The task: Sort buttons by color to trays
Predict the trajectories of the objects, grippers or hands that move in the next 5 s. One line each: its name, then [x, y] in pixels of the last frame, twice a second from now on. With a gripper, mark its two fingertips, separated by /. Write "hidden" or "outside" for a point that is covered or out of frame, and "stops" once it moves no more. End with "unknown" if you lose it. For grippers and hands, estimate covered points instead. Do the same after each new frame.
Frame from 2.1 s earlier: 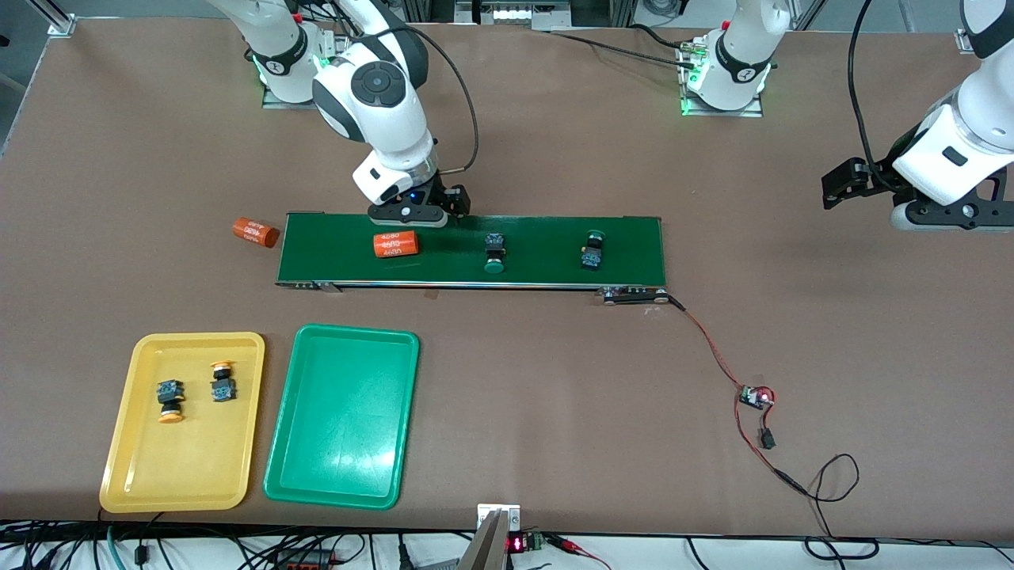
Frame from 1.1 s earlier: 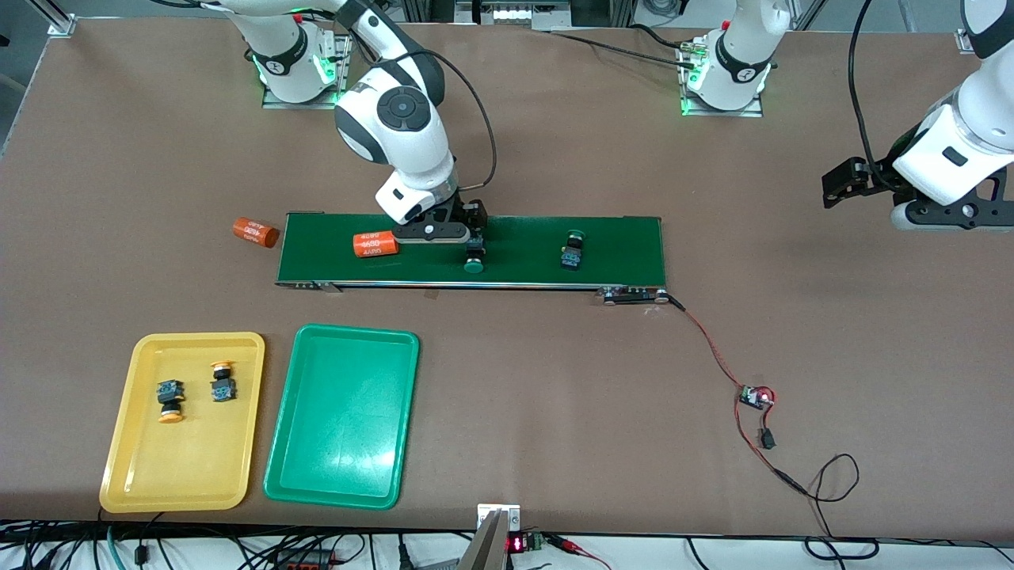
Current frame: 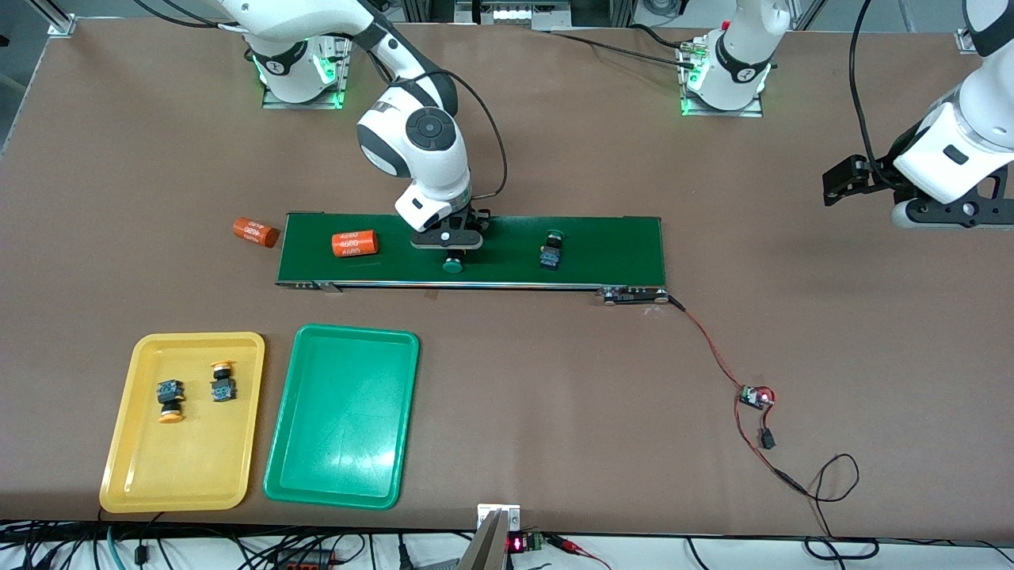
orange cylinder: [353, 244] [344, 244] [335, 242] [325, 242] hidden hidden [295, 242] [285, 241] [262, 267] [249, 285] [247, 288]
green-capped black push button: [453, 253] [445, 269] [356, 346] [327, 394] stops
green-capped black push button: [551, 250] [542, 249] [531, 249] [522, 249] [512, 249] [502, 249] [492, 249] [481, 249] [471, 249] [461, 249] [451, 249]
robot's right gripper: [445, 239]/[471, 239] [440, 254]/[458, 255] [353, 328]/[373, 329] [322, 378]/[341, 378] [314, 386]/[342, 386] [310, 368]/[357, 368] [369, 287]/[413, 295] [404, 245]/[448, 256] [422, 243]/[466, 248] [431, 238]/[475, 241] [429, 236]/[467, 238]

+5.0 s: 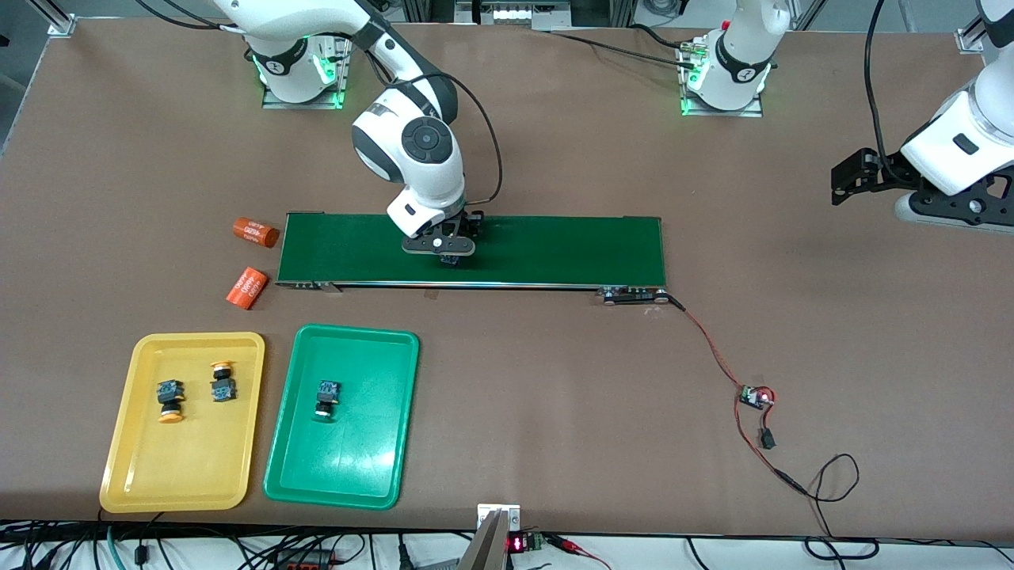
green-capped black push button: [452, 249] [449, 249] [425, 275] [376, 341] [371, 378] [374, 391] stops
robot's right gripper: [429, 236]/[468, 238] [436, 242]/[456, 242] [418, 267]/[434, 267] [363, 332]/[380, 330] [363, 381]/[378, 380] [349, 388]/[385, 383] [287, 378]/[337, 376] [151, 306]/[210, 305] [32, 215]/[101, 213] [47, 196]/[112, 193] [55, 198]/[121, 196]

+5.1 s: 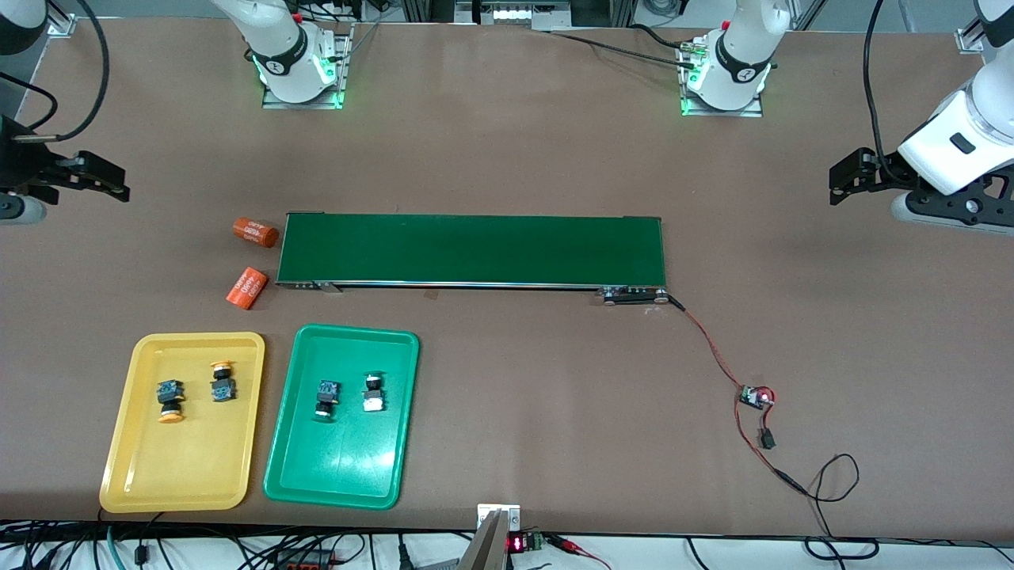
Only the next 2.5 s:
robot's right gripper: [61, 199]/[126, 196] [100, 205]/[164, 198] [109, 204]/[172, 202] [104, 204]/[167, 202] [114, 212]/[175, 210] [112, 211]/[173, 210]

